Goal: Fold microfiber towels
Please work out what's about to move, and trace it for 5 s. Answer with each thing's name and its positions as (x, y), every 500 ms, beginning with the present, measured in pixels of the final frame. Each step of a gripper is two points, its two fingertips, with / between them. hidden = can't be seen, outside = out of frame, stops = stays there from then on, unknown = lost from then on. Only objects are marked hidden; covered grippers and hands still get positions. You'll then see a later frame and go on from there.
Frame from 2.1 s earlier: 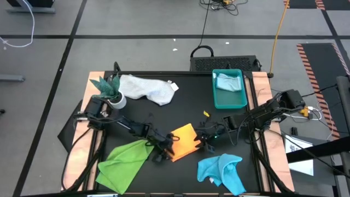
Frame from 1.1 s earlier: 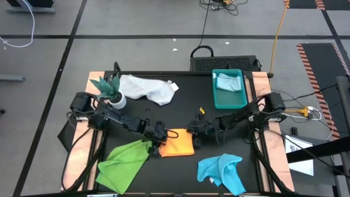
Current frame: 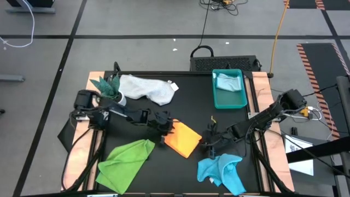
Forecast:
left gripper: (174, 133)/(175, 128) (172, 141)/(172, 137) (168, 129)/(169, 124) (176, 136)/(177, 132) (179, 135)/(180, 130) (177, 133)/(177, 128) (176, 134)/(176, 129) (177, 139)/(178, 134) (175, 135)/(176, 131) (174, 130)/(175, 126) (175, 131)/(177, 127)
right gripper: (199, 144)/(199, 141) (192, 134)/(190, 132) (191, 145)/(190, 143) (189, 152)/(188, 146) (184, 156)/(182, 149) (184, 155)/(183, 150) (185, 153)/(185, 149) (185, 150)/(185, 143) (182, 144)/(181, 129) (182, 140)/(182, 129) (183, 135)/(185, 132)

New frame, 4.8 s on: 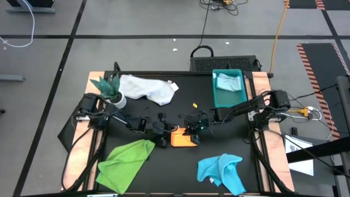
left gripper: (176, 131)/(177, 127) (175, 130)/(177, 126) (176, 134)/(177, 129) (176, 140)/(177, 135) (179, 134)/(179, 130) (179, 130)/(179, 126) (177, 128)/(178, 126) (176, 128)/(178, 126) (176, 127)/(177, 125) (175, 127)/(176, 125) (177, 135)/(172, 127)
right gripper: (183, 135)/(184, 132) (184, 135)/(186, 132) (183, 134)/(185, 130) (182, 130)/(182, 125) (185, 136)/(184, 132) (186, 136)/(185, 133) (186, 131)/(185, 128) (186, 132)/(186, 129) (187, 135)/(186, 131) (184, 131)/(186, 124) (184, 128)/(185, 120)

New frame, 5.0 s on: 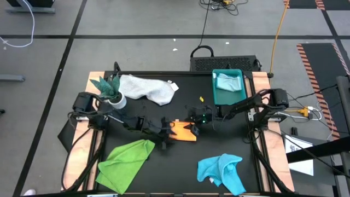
orange towel: (183, 131) (183, 130) (187, 127) (201, 116) (221, 95) (228, 94) stops
left gripper: (177, 135)/(172, 127) (176, 137)/(176, 132) (172, 135)/(172, 130) (164, 136)/(164, 129) stops
right gripper: (184, 128)/(185, 120) (181, 129)/(183, 122) (185, 124)/(185, 120) (197, 113)/(197, 110) (216, 95)/(216, 92) (222, 90)/(221, 88) (223, 89)/(222, 86) (224, 87)/(222, 84) (222, 86)/(221, 83) stops

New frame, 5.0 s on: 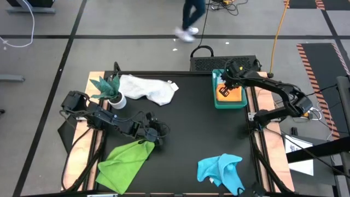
bright blue towel: (221, 172) (221, 172) (221, 172) (221, 172) (221, 172) (221, 172) (221, 172) (221, 172) (221, 172) (218, 171) (210, 169)
left gripper: (164, 136)/(164, 129) (164, 136)/(164, 129) (164, 135)/(164, 129) (166, 132)/(166, 126) (168, 126)/(168, 119) (170, 122)/(169, 116) (170, 122)/(169, 117) (169, 127)/(168, 122) (166, 139)/(166, 135) (167, 147)/(167, 145) (171, 152)/(172, 150)
right gripper: (223, 85)/(221, 82) (224, 87)/(223, 84) (226, 88)/(225, 85) (223, 90)/(221, 87) (220, 89)/(217, 84) (220, 89)/(217, 83) (222, 89)/(221, 81) (217, 112)/(217, 106) (201, 153)/(202, 151) (197, 169)/(198, 167) (193, 164)/(194, 162)

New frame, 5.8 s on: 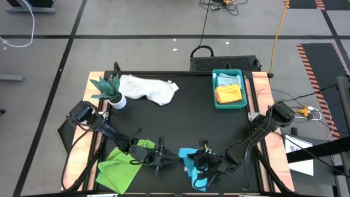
left gripper: (179, 161)/(179, 158) (185, 172)/(184, 165) (186, 165)/(186, 159) (187, 160)/(187, 154) (188, 160)/(188, 154) (189, 162)/(189, 157) (188, 166)/(188, 161) (186, 167)/(186, 161) (186, 167)/(186, 160) stops
right gripper: (188, 156)/(188, 155) (190, 156)/(190, 154) (190, 158)/(190, 157) (190, 161)/(190, 159) (190, 163)/(190, 162) stops

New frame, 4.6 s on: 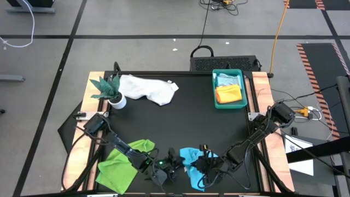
bright blue towel: (197, 165) (197, 165) (197, 165) (197, 165) (197, 165) (195, 165) (188, 159) (189, 149) (191, 140) (191, 138) (174, 143)
left gripper: (185, 166)/(185, 159) (186, 164)/(187, 158) (187, 163)/(188, 158) (187, 166)/(189, 162) (187, 164)/(188, 160) (181, 161)/(180, 158) (169, 143)/(170, 140) (168, 144)/(168, 140) (164, 143)/(165, 140) (163, 143)/(164, 141) (166, 139)/(167, 137)
right gripper: (190, 165)/(190, 163) (190, 165)/(190, 163) (190, 165)/(190, 163) (190, 165)/(190, 163) (190, 165)/(190, 163) (192, 164)/(191, 160) (195, 164)/(194, 156) (200, 147)/(201, 139) (199, 152)/(199, 145) (201, 148)/(202, 142) (203, 144)/(203, 140)

